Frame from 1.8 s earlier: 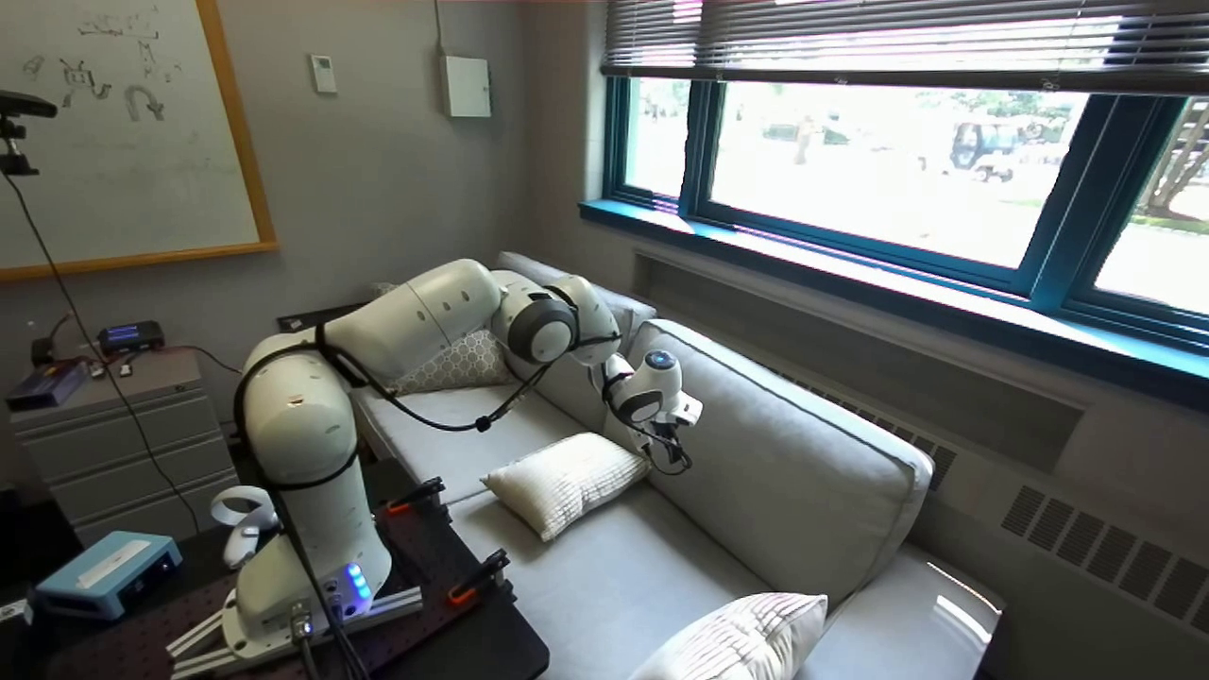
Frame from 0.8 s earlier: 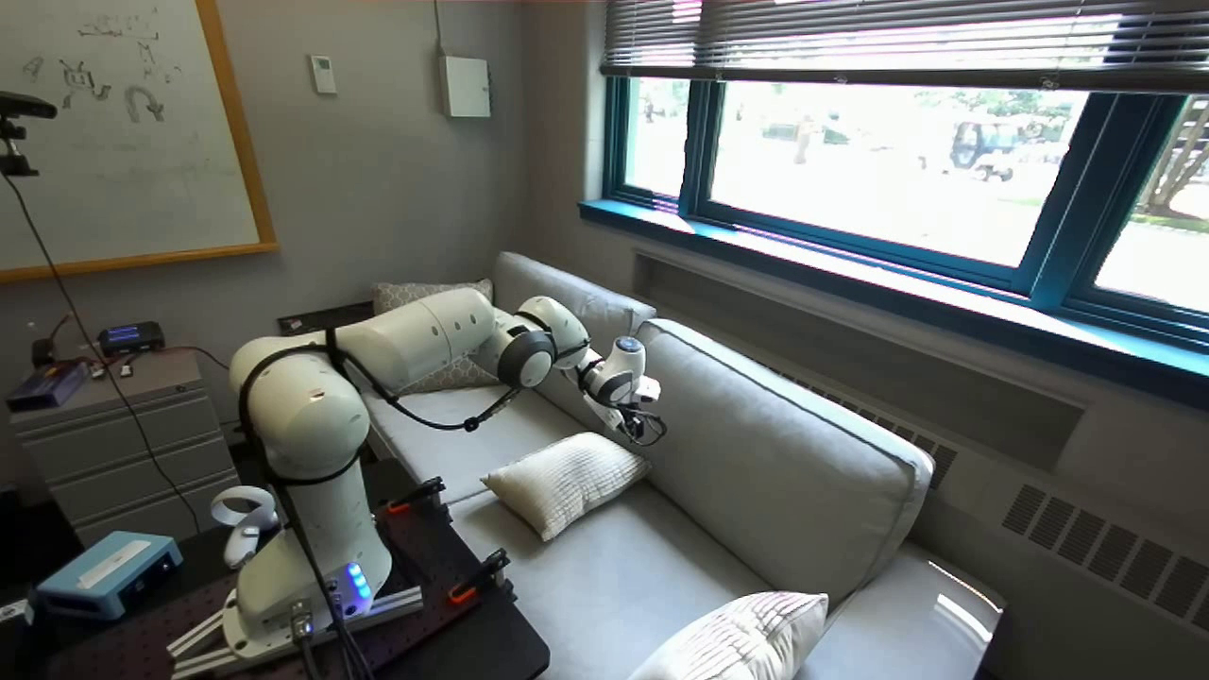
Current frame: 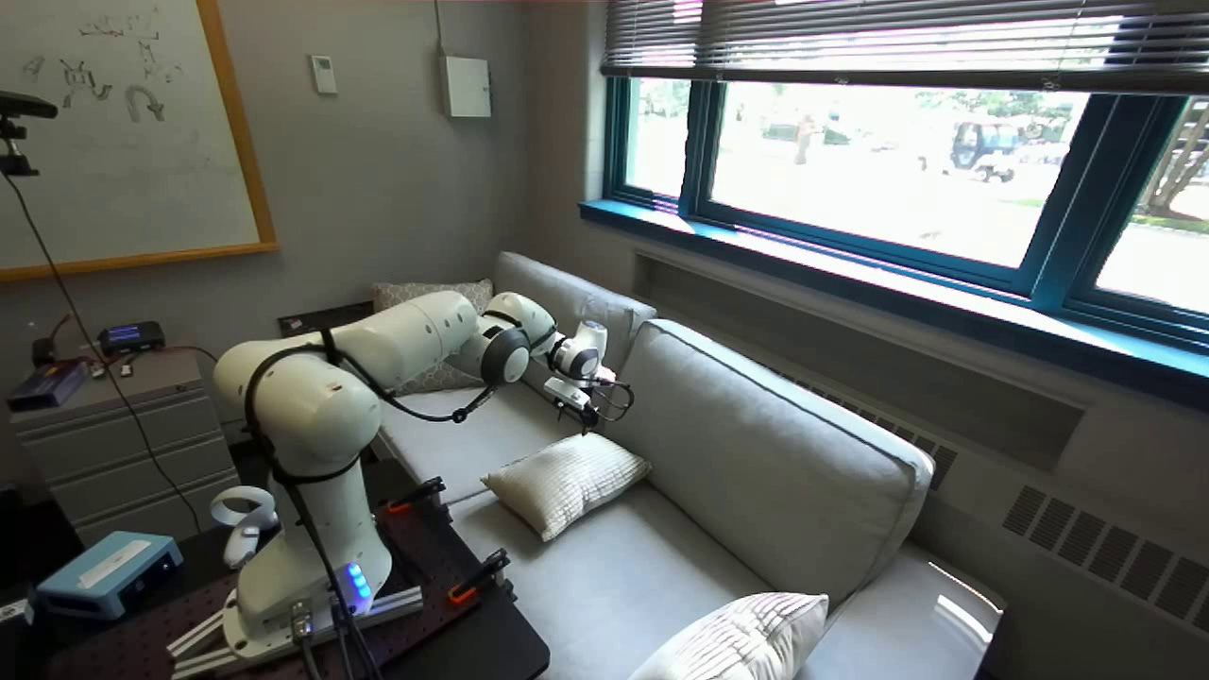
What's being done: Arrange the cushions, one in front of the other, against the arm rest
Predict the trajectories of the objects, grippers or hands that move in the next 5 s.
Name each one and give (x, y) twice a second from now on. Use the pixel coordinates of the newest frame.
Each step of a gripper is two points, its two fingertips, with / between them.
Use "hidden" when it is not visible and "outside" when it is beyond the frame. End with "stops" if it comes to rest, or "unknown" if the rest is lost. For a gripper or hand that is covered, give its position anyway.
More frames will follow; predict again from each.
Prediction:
white pleated cushion: (565, 482) (565, 482) (565, 482) (565, 483) (565, 484) (566, 486) (568, 488) (568, 489) (575, 489) (587, 479) (588, 461)
gripper: (585, 432)/(563, 419) (586, 446)/(571, 429) (588, 447)/(572, 430) (574, 459)/(558, 442) (553, 468)/(536, 452) (561, 475)/(548, 461) (561, 480)/(552, 467) (557, 482)/(552, 474) (563, 480)/(562, 478) (590, 481)/(590, 478) (584, 440)/(584, 438)

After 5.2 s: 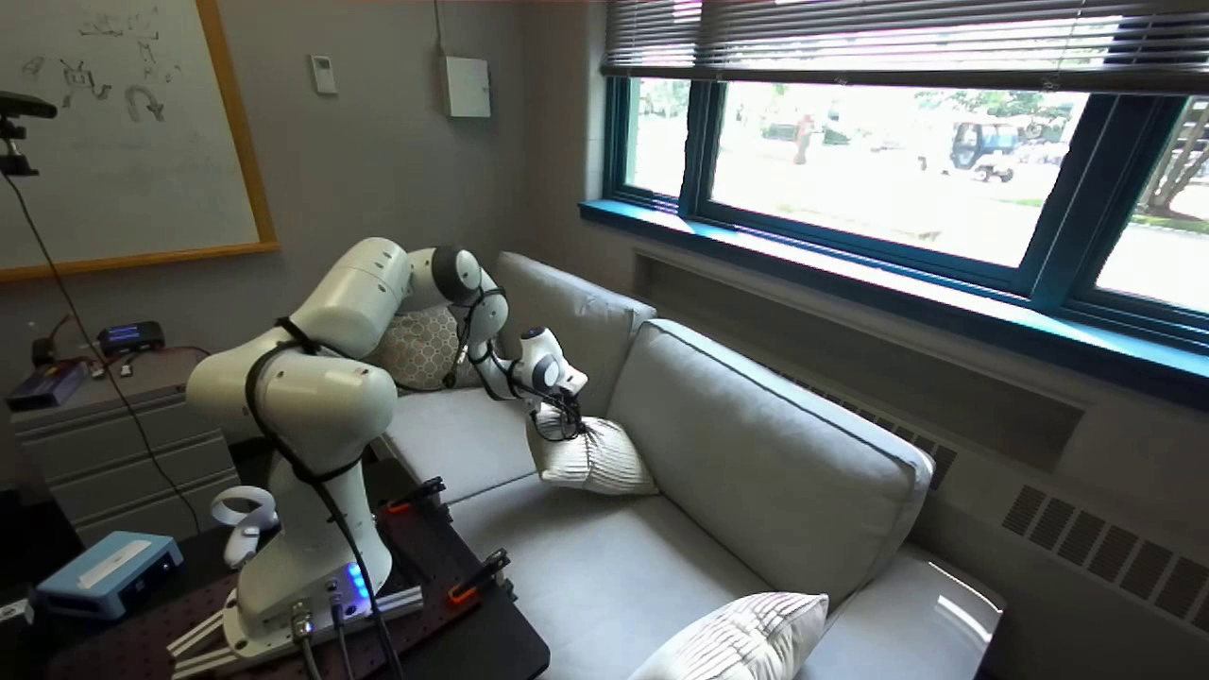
white pleated cushion: (586, 453) (600, 456) (587, 491) (565, 509) (571, 454) (584, 402) (592, 370) (598, 397) (571, 396) (565, 447) (578, 518)
gripper: (584, 427)/(583, 425) (585, 424)/(585, 421) (562, 463)/(563, 459) (531, 470)/(534, 466) (543, 417)/(545, 412) (560, 367)/(561, 363) (567, 338)/(567, 335) (582, 372)/(581, 368) (563, 372)/(561, 369) (552, 415)/(551, 411) (575, 517)/(575, 513)

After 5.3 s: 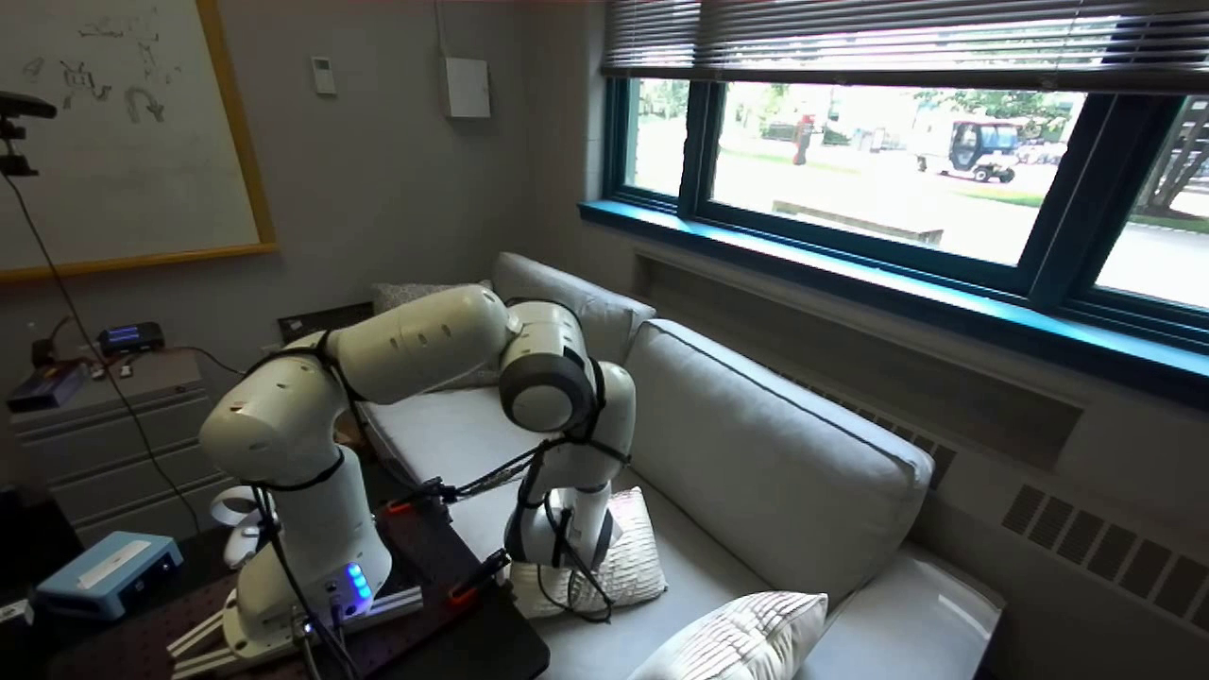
white pleated cushion: (587, 557) (596, 569) (605, 581) (612, 589) (610, 595) (606, 594) (600, 589) (594, 584) (584, 572) (563, 555) (563, 553)
gripper: (578, 546)/(578, 542) (578, 579)/(579, 574) (612, 611)/(614, 607) (619, 633)/(624, 631) (585, 646)/(610, 649) (564, 626)/(599, 644) (566, 605)/(603, 623) (557, 597)/(597, 618) (531, 590)/(572, 614) (515, 597)/(553, 625) (528, 574)/(571, 587)

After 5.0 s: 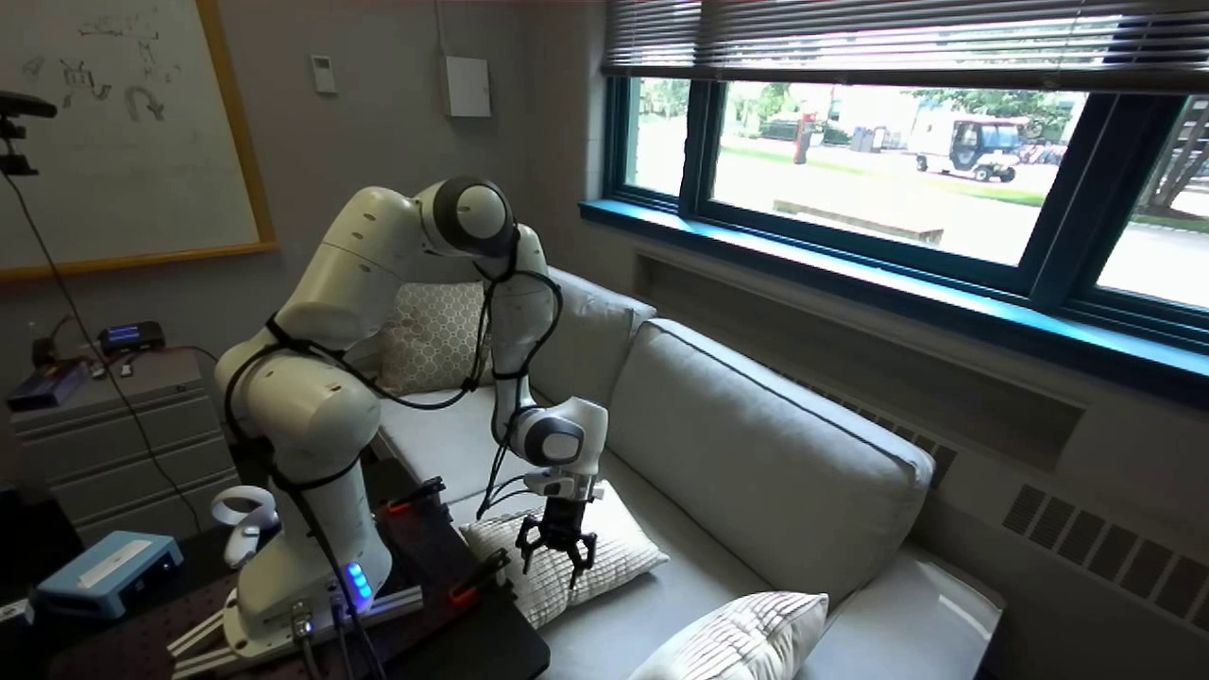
white pleated cushion: (563, 553) (561, 550) (561, 550) (561, 550) (561, 550) (561, 550) (566, 558) (581, 571) (603, 595) (611, 620) (614, 609)
gripper: (528, 574)/(571, 587) (527, 550)/(566, 564) (560, 490)/(588, 504) (544, 461)/(569, 476) (552, 462)/(576, 479) (567, 467)/(581, 490) (563, 520)/(579, 541) (611, 531)/(619, 539) (653, 576)/(654, 577) (652, 653)/(652, 654) (663, 606)/(663, 608)

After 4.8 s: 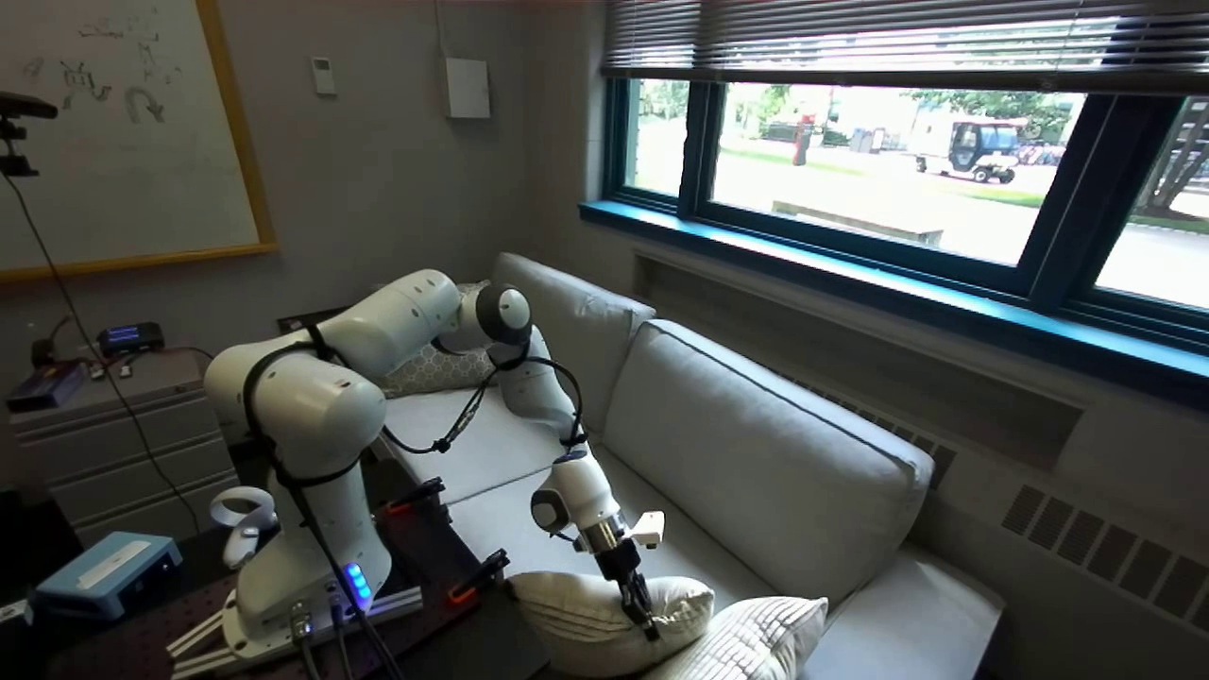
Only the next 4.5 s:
white pleated cushion: (610, 621) (621, 591) (643, 565) (658, 578) (669, 614) (672, 620) (665, 603) stops
gripper: (657, 635)/(657, 636) (669, 556)/(670, 558) (679, 508)/(680, 509) (706, 542)/(707, 543) (734, 629)/(741, 637) (745, 654)/outside (768, 652)/outside (797, 614)/(816, 649) (806, 523)/(834, 557) (748, 503)/(779, 535)

